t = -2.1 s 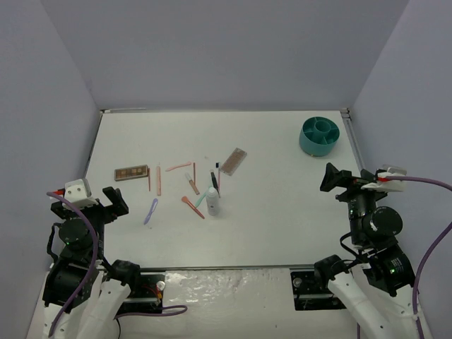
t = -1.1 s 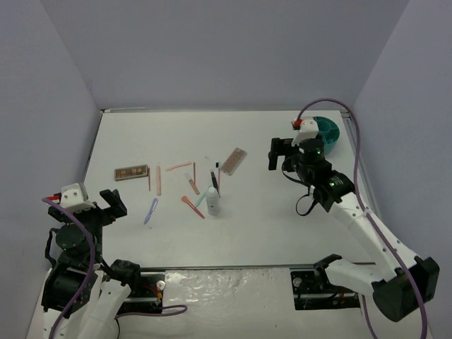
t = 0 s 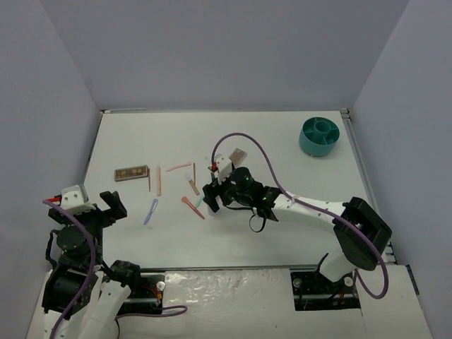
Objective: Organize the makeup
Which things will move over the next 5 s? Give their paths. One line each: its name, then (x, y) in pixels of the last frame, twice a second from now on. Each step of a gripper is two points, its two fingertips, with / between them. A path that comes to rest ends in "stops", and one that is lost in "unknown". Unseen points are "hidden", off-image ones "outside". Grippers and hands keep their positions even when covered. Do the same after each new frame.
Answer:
white bottle: (213, 201) (213, 201) hidden (315, 123) (324, 119) hidden hidden hidden hidden (322, 125) (322, 125)
robot's right gripper: (204, 199)/(219, 184) (207, 197)/(214, 190) (229, 155)/(239, 149) (324, 107)/(336, 109) (330, 104)/(341, 107) (326, 107)/(336, 109) (320, 116)/(330, 118) (314, 115)/(336, 119) (286, 110)/(312, 110) (224, 164)/(243, 158) (209, 173)/(220, 170)

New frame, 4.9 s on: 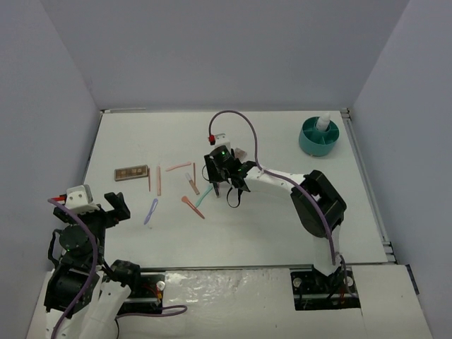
robot's left gripper: (88, 201)/(120, 192) (88, 201)/(120, 192) (89, 200)/(121, 192) (99, 180)/(131, 173) (104, 166)/(135, 160) (103, 170)/(134, 163) stops
robot's right gripper: (212, 174)/(224, 170) (208, 176)/(217, 174) (210, 177)/(213, 176) (239, 130)/(242, 129) (296, 106)/(300, 106) (311, 109)/(314, 109) (313, 108)/(316, 109) (314, 100)/(317, 101) (312, 105)/(316, 106) (312, 105)/(317, 106) (309, 109)/(317, 110)

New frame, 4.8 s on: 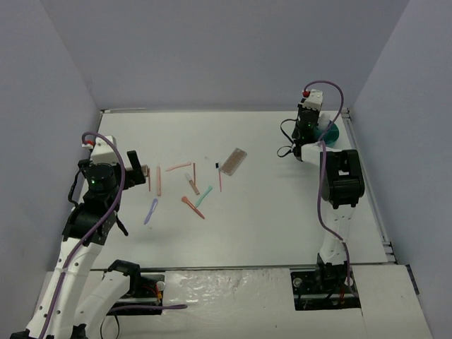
beige concealer tube: (192, 184) (192, 184) (192, 184) (192, 184) (192, 184) (192, 184) hidden hidden (203, 157) (219, 158) (226, 160)
robot's left gripper: (106, 169)/(137, 164) (105, 169)/(136, 164) (108, 170)/(138, 165) (127, 172)/(155, 166) (173, 183)/(197, 179) (187, 188)/(201, 184) (192, 190)/(197, 188) (188, 187)/(191, 186) (198, 169)/(201, 169) (217, 167)/(219, 168) (221, 168)/(224, 170)
robot's right gripper: (312, 105)/(317, 106) (295, 108)/(315, 110) (224, 143)/(244, 136) (208, 173)/(225, 164) (252, 161)/(277, 158) (257, 169)/(281, 167) (257, 171)/(282, 168) (257, 170)/(281, 168) (235, 154)/(255, 148) (219, 157)/(233, 151) (222, 154)/(223, 154)

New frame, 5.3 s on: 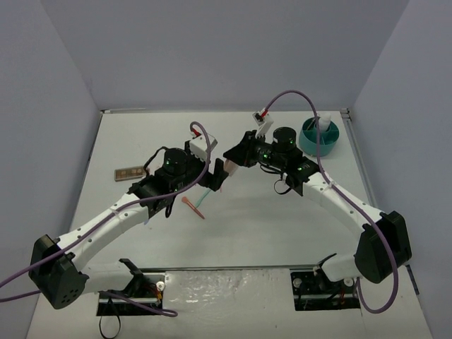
beige concealer tube: (227, 160) (268, 128) hidden hidden hidden hidden (310, 125) hidden hidden (310, 125) (310, 125)
long pink makeup stick: hidden (158, 179) (158, 179) (158, 179) (158, 179) (158, 179) (158, 179) (158, 175) (158, 164) (158, 153) (223, 143)
robot's left gripper: (211, 161)/(228, 173) (153, 158)/(180, 157) (126, 174)/(154, 169) (126, 177)/(154, 173) (125, 177)/(153, 172) (126, 178)/(153, 173) (142, 181)/(162, 176) (155, 186)/(166, 184) (158, 188)/(161, 188) (162, 159)/(165, 159) (217, 156)/(220, 158)
robot's right gripper: (225, 153)/(227, 153) (267, 118)/(270, 118) (308, 107)/(311, 107) (310, 110)/(313, 111) (304, 113)/(316, 115) (298, 109)/(320, 112) (297, 112)/(324, 114) (289, 128)/(315, 129) (288, 131)/(314, 132) (276, 135)/(297, 132) (247, 139)/(260, 133)

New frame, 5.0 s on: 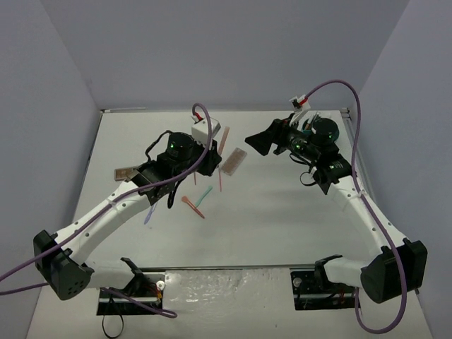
long pink makeup stick: (223, 143) (229, 145) (234, 144) (239, 144) (265, 131) (297, 115) hidden hidden hidden hidden hidden
robot's left gripper: (217, 156)/(220, 158) (230, 161)/(232, 163) (233, 156)/(235, 158) (232, 156)/(236, 158) (197, 150)/(223, 159) (131, 163)/(161, 162) (128, 171)/(157, 170) (127, 171)/(157, 170) (127, 171)/(157, 170) (126, 171)/(156, 169) (135, 181)/(162, 180)
robot's right gripper: (247, 139)/(260, 133) (239, 139)/(247, 135) (236, 140)/(241, 138) (237, 140)/(238, 139) (269, 122)/(272, 122) (303, 108)/(306, 109) (313, 107)/(316, 108) (309, 117)/(312, 118) (303, 117)/(316, 121) (300, 101)/(322, 106) (289, 113)/(313, 115)

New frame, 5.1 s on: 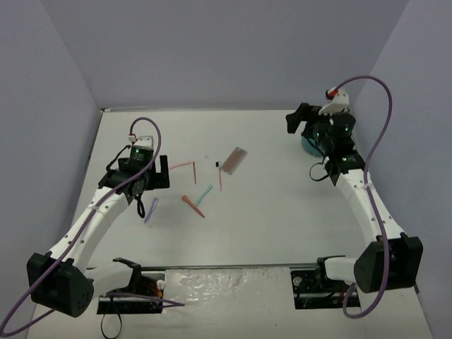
purple eyebrow razor: (150, 211) (150, 211) (150, 211) (153, 211) (157, 211) (161, 209) (173, 198) (195, 186) (215, 174) hidden hidden
robot's left gripper: (136, 183)/(163, 181) (141, 205)/(161, 201) (147, 211)/(161, 208) (148, 211)/(159, 208) (157, 211)/(161, 210) (159, 212)/(161, 211) (174, 196)/(175, 196) (205, 180)/(207, 181) (214, 175)/(216, 176) (213, 172)/(221, 177) (175, 159)/(202, 164)
robot's right gripper: (287, 117)/(312, 118) (268, 149)/(289, 147) (262, 151)/(283, 146) (262, 151)/(283, 147) (262, 151)/(283, 147) (262, 152)/(283, 147) (250, 157)/(267, 150) (221, 164)/(230, 158) (215, 165)/(220, 162) (217, 161)/(218, 160) (276, 135)/(278, 135)

